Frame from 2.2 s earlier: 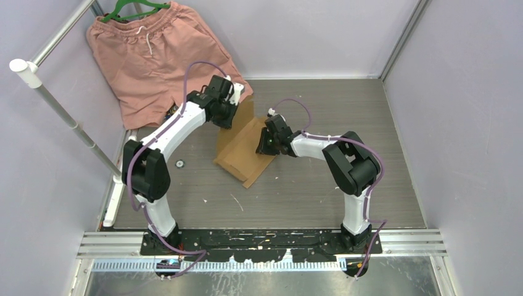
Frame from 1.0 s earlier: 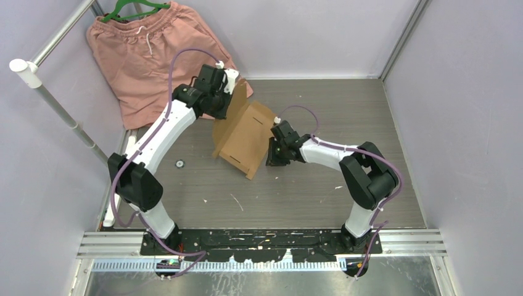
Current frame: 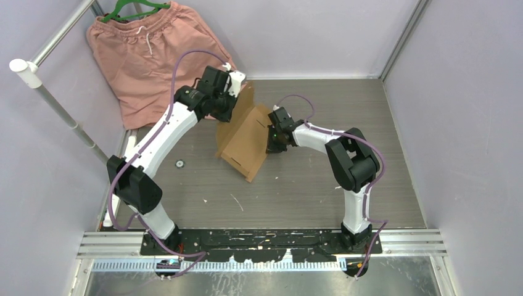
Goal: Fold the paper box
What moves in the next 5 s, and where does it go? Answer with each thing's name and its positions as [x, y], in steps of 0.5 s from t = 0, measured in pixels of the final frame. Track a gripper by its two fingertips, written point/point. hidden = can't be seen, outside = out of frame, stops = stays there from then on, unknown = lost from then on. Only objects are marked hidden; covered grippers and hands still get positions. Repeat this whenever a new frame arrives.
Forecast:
brown cardboard box: [244, 135] [248, 137] [252, 139] [258, 140] [258, 141] [260, 141] [264, 142] [269, 143] [274, 145] [277, 149] [279, 151]
robot's left gripper: [230, 116]/[231, 117] [247, 125]/[248, 125] [260, 132]/[260, 132] [272, 138]/[273, 138] [273, 140]/[274, 140] [274, 141]/[275, 142] [279, 144]/[280, 144] [285, 145]/[286, 145] [290, 146]/[290, 146] [294, 154]/[295, 154] [294, 158]/[295, 158]

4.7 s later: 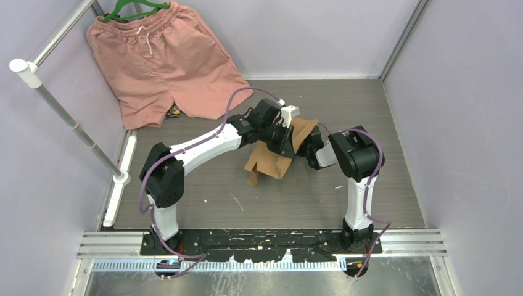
brown cardboard box: [279, 150] [279, 151] [282, 148] [281, 149] [277, 152] [266, 155] [262, 162] [271, 173] [277, 175] [276, 175] [272, 174]
robot's left gripper: [294, 156]/[295, 157] [295, 157]/[295, 158] [297, 155]/[298, 155] [296, 156]/[297, 156] [292, 157]/[293, 157] [272, 143]/[273, 143] [244, 137]/[252, 142] [239, 143]/[249, 151] [239, 148]/[248, 154] [237, 147]/[244, 151] [233, 150]/[240, 153]
robot's right gripper: [266, 150]/[268, 153] [267, 152]/[269, 156] [275, 155]/[278, 159] [273, 161]/[277, 167] [272, 161]/[277, 168] [273, 159]/[279, 166] [275, 159]/[282, 166] [276, 157]/[283, 164] [275, 158]/[277, 160] [281, 170]/[285, 172] [288, 178]/[290, 179]

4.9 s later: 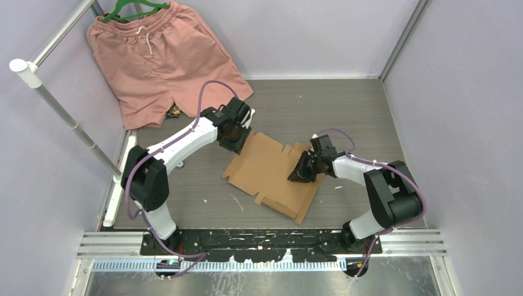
brown cardboard box: [274, 175] [260, 169] [255, 167] [255, 167] [255, 166] [257, 164] stops
robot's left gripper: [233, 150]/[240, 153] [215, 148]/[229, 150] [206, 152]/[220, 149] [200, 173]/[216, 167] [209, 171]/[222, 161] [211, 167]/[223, 158] [214, 161]/[223, 152] [220, 152]/[227, 145] [229, 154]/[235, 150] [227, 157]/[232, 155] [223, 146]/[234, 144]
robot's right gripper: [289, 179]/[291, 180] [277, 172]/[278, 173] [273, 170]/[274, 171] stops

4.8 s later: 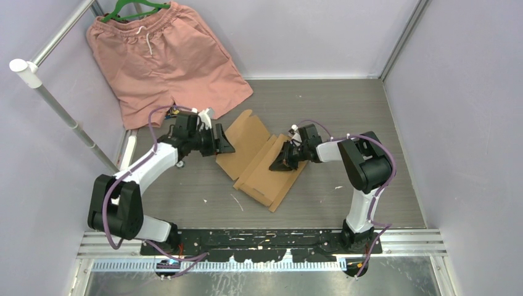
brown cardboard box: [259, 161] [258, 160] [259, 160] [260, 160] [270, 159] [272, 157] [271, 155] [266, 153] [261, 151] stops
robot's left gripper: [222, 152]/[234, 150] [227, 151]/[237, 149] [232, 152]/[237, 151] [235, 152]/[240, 150] [224, 154]/[231, 153] [218, 153]/[229, 151] [223, 152]/[233, 148] [227, 146]/[234, 141] [232, 147]/[236, 143] stops
robot's right gripper: [271, 170]/[272, 171] [269, 169]/[271, 170] [269, 169]/[270, 170] [269, 168]/[271, 169] [278, 158]/[287, 161] [284, 159]/[294, 162] [280, 155]/[290, 158] [275, 153]/[285, 155] [271, 151]/[279, 153] [269, 150]/[278, 152] [273, 154]/[283, 155]

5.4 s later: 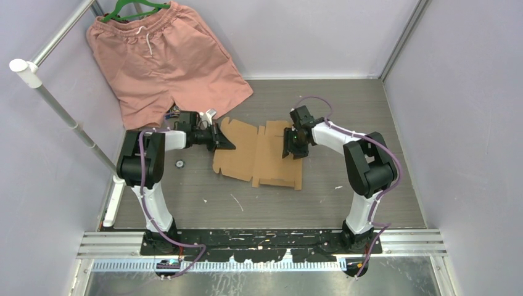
brown cardboard box: [258, 153] [258, 151] [259, 148] [261, 147] [261, 146] [263, 146] [263, 145] [265, 145] [266, 146] [264, 148] [261, 150]
robot's left gripper: [234, 148]/[234, 147] [235, 143]/[236, 143] [238, 140]/[238, 139] [240, 137]/[241, 137] [241, 137]/[242, 136] [243, 136]/[243, 135] [245, 136]/[245, 135] [251, 139]/[251, 138] [251, 140]/[252, 140] [247, 147]/[248, 146] [235, 150]/[237, 149]

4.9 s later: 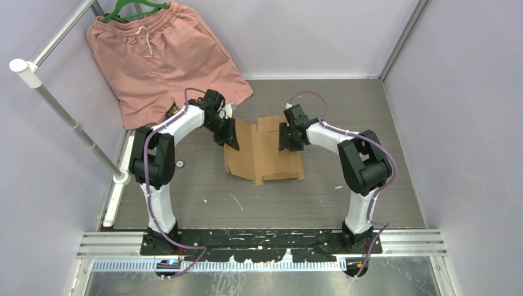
brown cardboard box: [262, 150] [255, 151] [245, 151] [243, 145] [248, 140] [253, 136] [257, 142] [260, 154] [263, 163] [257, 156] [256, 160]
robot's left gripper: [237, 150]/[239, 149] [230, 147]/[233, 147] [226, 130]/[229, 131] [227, 117]/[230, 119] [245, 112]/[247, 114] [252, 112]/[254, 114] [259, 121]/[260, 124] [265, 131]/[267, 134] [265, 131]/[266, 134] [264, 119]/[265, 123] [267, 119]/[269, 122]
robot's right gripper: [279, 150]/[289, 151] [269, 153]/[279, 154] [259, 162]/[268, 163] [275, 148]/[283, 151] [276, 142]/[284, 146] [279, 133]/[285, 138] [286, 128]/[291, 134] [286, 126]/[290, 133] [285, 131]/[289, 137] [276, 142]/[280, 146] [269, 145]/[271, 148]

